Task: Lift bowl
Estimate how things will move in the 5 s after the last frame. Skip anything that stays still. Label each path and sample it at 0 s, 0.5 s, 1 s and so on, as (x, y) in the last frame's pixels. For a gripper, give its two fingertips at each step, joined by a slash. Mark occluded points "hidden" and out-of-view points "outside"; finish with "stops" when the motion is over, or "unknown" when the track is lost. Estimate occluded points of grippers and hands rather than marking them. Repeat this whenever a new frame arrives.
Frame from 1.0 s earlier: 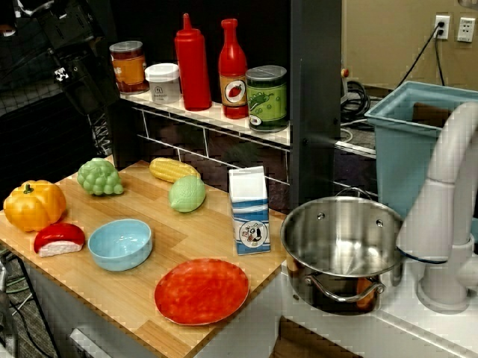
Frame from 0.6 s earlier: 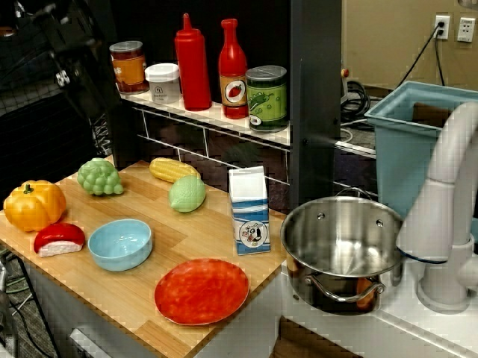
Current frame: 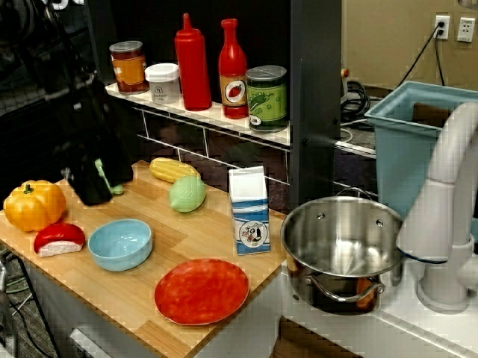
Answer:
light blue bowl: (120, 245) (120, 245) (120, 245) (120, 245) (120, 245) (120, 245) (120, 245) (120, 245) (120, 245) (112, 248) (95, 255)
black robot gripper: (98, 203)/(122, 182) (98, 223)/(124, 202) (107, 208)/(131, 186) (106, 191)/(126, 170) (103, 193)/(120, 172) (107, 206)/(119, 184) (112, 213)/(120, 194) (111, 234)/(117, 213) (109, 239)/(113, 219) (99, 252)/(102, 227) (93, 258)/(94, 237)

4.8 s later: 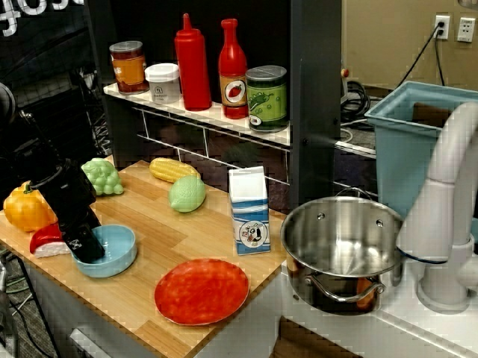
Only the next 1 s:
light blue bowl: (104, 251) (86, 256) (85, 232)
black robot gripper: (93, 260)/(95, 232) (92, 251)/(93, 237) (94, 229)/(94, 215)

